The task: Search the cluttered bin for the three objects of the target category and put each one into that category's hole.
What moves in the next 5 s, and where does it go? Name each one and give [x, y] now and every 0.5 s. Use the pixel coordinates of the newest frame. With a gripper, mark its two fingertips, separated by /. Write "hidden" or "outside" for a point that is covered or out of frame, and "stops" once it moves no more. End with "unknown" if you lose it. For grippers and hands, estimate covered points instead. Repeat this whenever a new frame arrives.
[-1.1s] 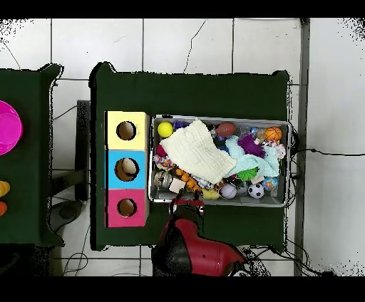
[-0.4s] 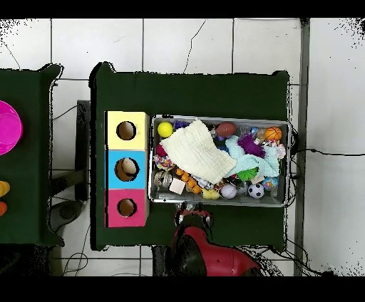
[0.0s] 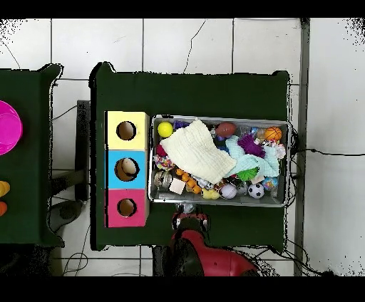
red robot arm's two-finger gripper: [180, 207]/[200, 207] [176, 208]/[196, 209] [173, 211]/[194, 211] [171, 214]/[192, 214] [170, 216]/[190, 217] [170, 216]/[190, 217] [172, 214]/[192, 215] [174, 213]/[193, 214] [174, 215]/[193, 215] [174, 216]/[192, 217] [173, 217]/[191, 218]

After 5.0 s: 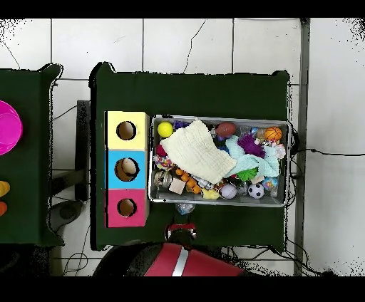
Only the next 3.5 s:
red robot arm's two-finger gripper: [173, 217]/[191, 218] [173, 215]/[191, 216] [175, 210]/[192, 211] [175, 208]/[193, 208] stops

